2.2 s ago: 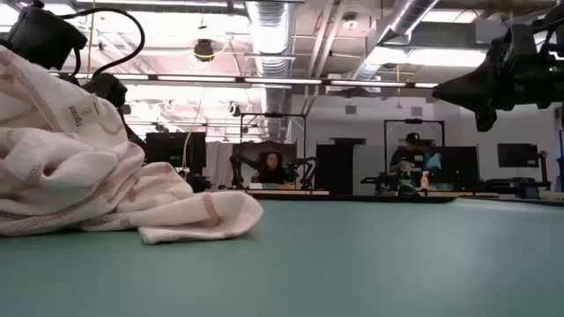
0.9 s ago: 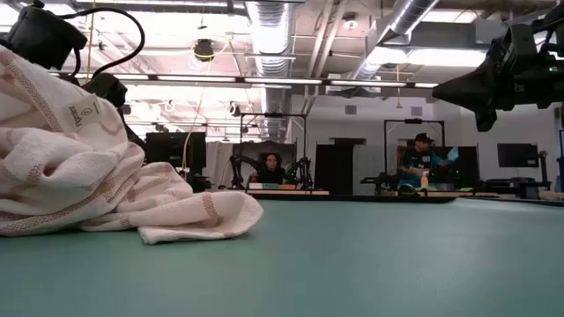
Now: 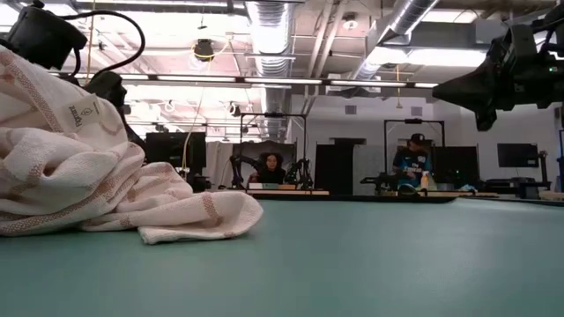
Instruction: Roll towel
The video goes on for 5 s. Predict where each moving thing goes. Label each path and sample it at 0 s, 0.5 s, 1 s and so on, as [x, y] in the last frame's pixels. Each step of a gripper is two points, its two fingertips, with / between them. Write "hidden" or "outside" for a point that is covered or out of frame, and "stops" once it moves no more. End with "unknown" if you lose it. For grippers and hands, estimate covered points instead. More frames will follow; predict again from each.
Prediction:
robot's left gripper: [151, 153]/[151, 153] [153, 149]/[153, 149] [151, 146]/[151, 146] [171, 40]/[169, 32] [131, 34]/[136, 18] [83, 126]/[80, 124] [32, 190]/[27, 191] [53, 192]/[50, 195] [35, 208]/[29, 213] [57, 198]/[57, 198] [100, 180]/[100, 180]
robot's right gripper: [430, 101]/[430, 105] [430, 98]/[429, 101] [431, 81]/[430, 87] [442, 27]/[436, 42] [416, 5]/[407, 35] [389, 49]/[385, 78] [383, 46]/[379, 76] [383, 46]/[379, 77] [382, 43]/[378, 74] [382, 44]/[378, 75] [380, 48]/[377, 77]

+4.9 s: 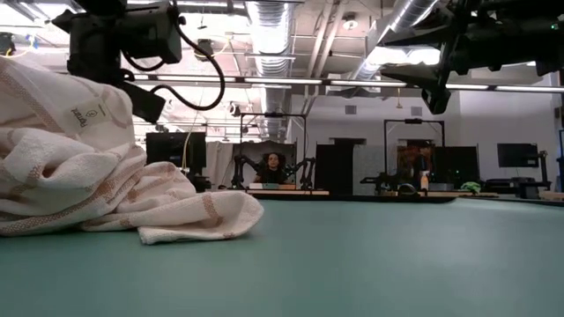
white checked towel: [86, 166] [88, 167] [101, 167] [130, 166] [148, 158] [179, 171] [196, 168] [222, 170] [240, 171] stops
robot's left gripper: [96, 180]/[96, 180] [132, 176]/[132, 176] [199, 142]/[199, 142] [243, 73]/[243, 73] [254, 43]/[254, 43] outside [246, 43]/[246, 43] [272, 94]/[269, 86] [283, 182]/[281, 172] [316, 164]/[311, 157] [317, 208]/[312, 206]
robot's right gripper: [382, 44]/[378, 74] [320, 31]/[322, 56] [274, 120]/[281, 142] [244, 111]/[248, 135] [243, 116]/[245, 133] [254, 142]/[254, 143] [295, 108]/[295, 108] [355, 157]/[355, 157] [380, 167]/[380, 167] [377, 168]/[377, 169] [374, 167]/[374, 167]

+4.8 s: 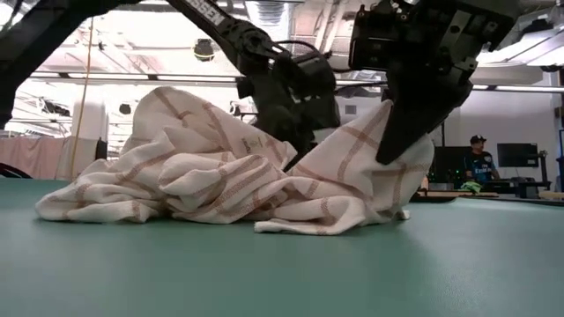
white checked towel: [244, 172] [244, 172] [243, 172] [228, 161] [219, 137] [238, 111] [267, 102] [295, 92] [306, 134] [373, 180] [374, 181]
robot's left gripper: [320, 198]/[315, 196] [308, 209]/[301, 206] [295, 211]/[294, 211] [256, 97]/[256, 97] [207, 17]/[207, 17] outside outside outside [89, 67]/[87, 65] [211, 108]/[200, 95] [292, 135]/[282, 124]
robot's right gripper: [375, 168]/[375, 168] [373, 167]/[373, 167] [367, 163]/[367, 163] [328, 163]/[328, 163] [266, 74]/[267, 75] [314, 6]/[314, 6] outside outside [347, 69]/[347, 70] [399, 145]/[398, 145] [402, 151]/[402, 152]

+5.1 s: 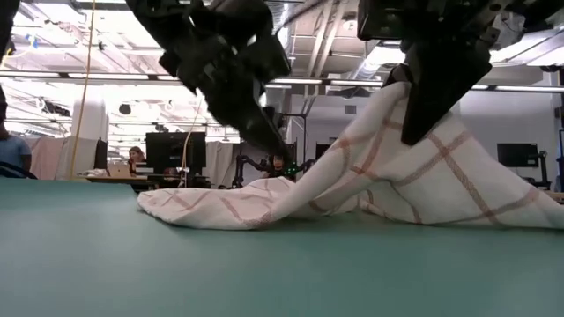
white checked towel: [375, 181] [375, 181] [375, 181] [371, 178] [356, 171] [327, 176] [300, 195] [277, 186] [233, 172] [225, 171] [218, 171]
robot's left gripper: [289, 157]/[280, 146] [294, 190]/[283, 187] [290, 205]/[278, 204] [279, 210]/[270, 207] [282, 176]/[282, 176] [240, 95]/[240, 95] [191, 148]/[191, 148] [197, 134]/[197, 134] [207, 81]/[207, 81] stops
robot's right gripper: [403, 151]/[403, 151] [403, 150]/[402, 151] [401, 149]/[401, 149] [399, 148]/[398, 148] [396, 149]/[396, 149] [369, 144]/[368, 145] [365, 133]/[363, 144] [340, 156]/[347, 166] [365, 152]/[362, 160] [327, 213]/[323, 207] [355, 267]/[356, 256]

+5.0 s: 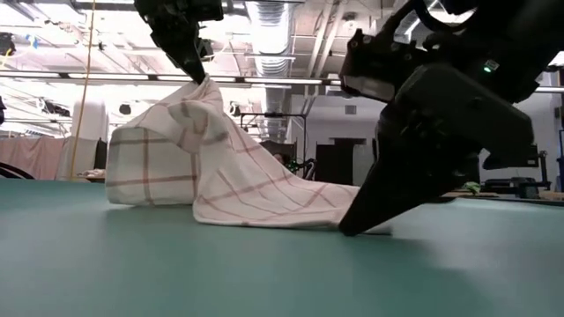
white checked towel: [218, 171] [220, 193] [224, 198] [224, 198] [224, 198] [224, 198] [224, 198] [244, 162] [261, 123] [278, 97] [286, 91]
robot's left gripper: [206, 83]/[206, 83] [150, 89]/[137, 82] [149, 135]/[124, 132] [152, 165]/[132, 170] [147, 181]/[126, 187] [141, 197]/[130, 201] [141, 179]/[141, 179] [166, 86]/[166, 86] [181, 16]/[181, 16] [211, 0]/[211, 0] outside
robot's right gripper: [355, 267]/[356, 256] [350, 248]/[351, 247] [353, 249]/[353, 249] [358, 251]/[358, 251] [355, 250]/[355, 250] [357, 251]/[357, 251] [359, 246]/[359, 246] [327, 108]/[327, 108] [355, 29]/[355, 29] outside outside

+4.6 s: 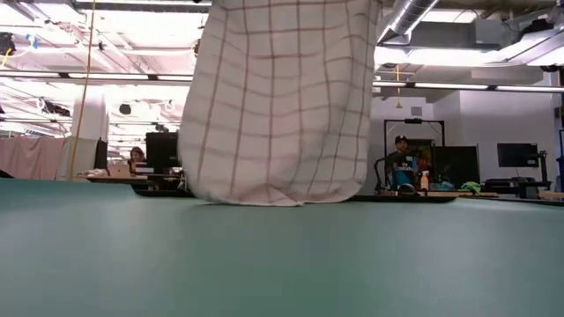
white checked towel: [281, 92] [287, 90] [292, 89] [291, 99] [289, 100] [290, 90] [291, 79] [283, 76] [275, 77] [282, 90] [296, 110]
robot's left gripper: outside outside outside outside [218, 36]/[218, 36] [209, 26]/[209, 26] [176, 14]/[176, 14] outside outside outside outside
robot's right gripper: outside outside outside outside [353, 38]/[353, 38] [360, 29]/[360, 29] [382, 6]/[382, 6] outside outside outside outside

